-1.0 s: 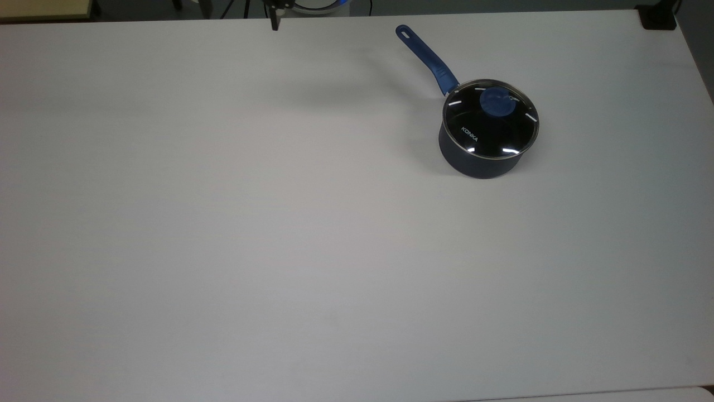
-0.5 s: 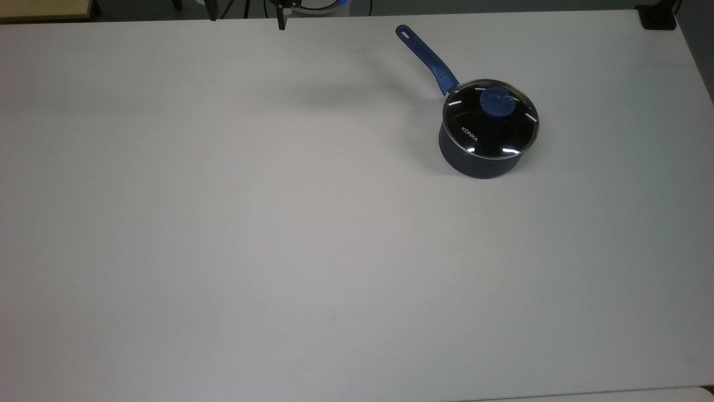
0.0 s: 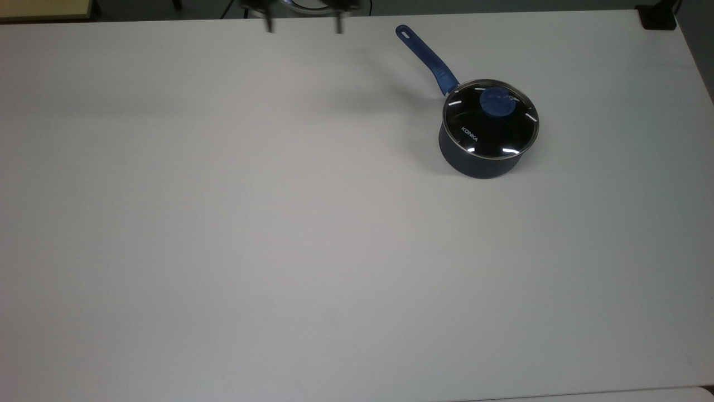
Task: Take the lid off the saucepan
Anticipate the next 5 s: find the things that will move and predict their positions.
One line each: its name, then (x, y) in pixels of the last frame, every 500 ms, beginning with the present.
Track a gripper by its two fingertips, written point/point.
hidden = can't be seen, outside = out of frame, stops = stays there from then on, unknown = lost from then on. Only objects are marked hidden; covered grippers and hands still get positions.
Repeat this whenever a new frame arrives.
glass lid with blue knob: (491, 117) (491, 117) (491, 117) (491, 117) (492, 117) (494, 117) (480, 117) (417, 120) (324, 134) (293, 152) (291, 155)
gripper: (281, 31)/(343, 30) (412, 74)/(466, 60) (465, 103)/(511, 85) (483, 102)/(523, 82) (477, 112)/(514, 94) (486, 110)/(510, 97) (485, 107)/(510, 95) (404, 107)/(436, 99) (305, 124)/(336, 119) (279, 147)/(309, 144) (267, 152)/(313, 149)

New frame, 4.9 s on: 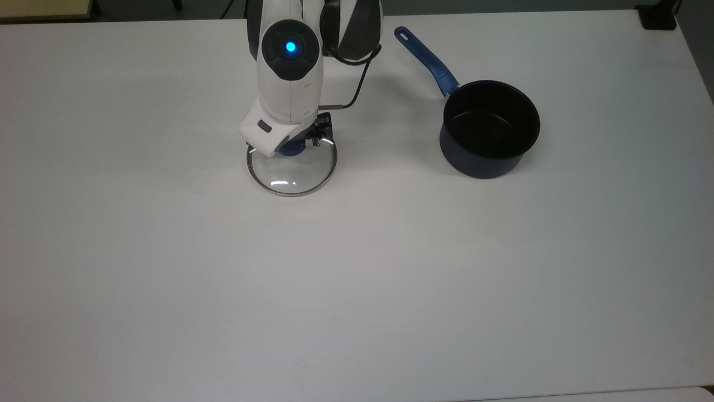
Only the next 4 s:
gripper: (268, 150)/(314, 146) (235, 126)/(287, 126) (191, 68)/(250, 71) (179, 61)/(240, 64) (174, 59)/(235, 64) stops

